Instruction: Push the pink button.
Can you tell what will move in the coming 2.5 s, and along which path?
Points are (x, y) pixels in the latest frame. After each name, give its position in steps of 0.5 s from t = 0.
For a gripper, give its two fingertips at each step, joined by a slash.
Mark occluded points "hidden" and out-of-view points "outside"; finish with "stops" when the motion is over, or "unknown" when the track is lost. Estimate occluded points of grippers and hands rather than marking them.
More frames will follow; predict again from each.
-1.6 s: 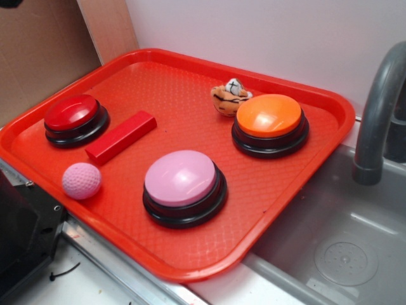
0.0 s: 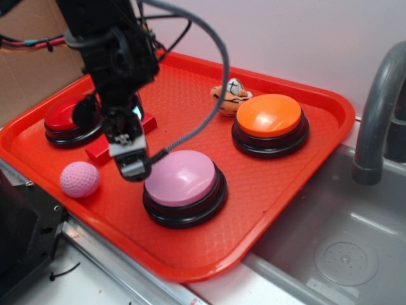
robot's right gripper: (144, 125)/(150, 166) (189, 159)/(191, 199) (172, 145)/(175, 183) (150, 100)/(158, 132) (124, 80)/(133, 108) (91, 66)/(105, 88)

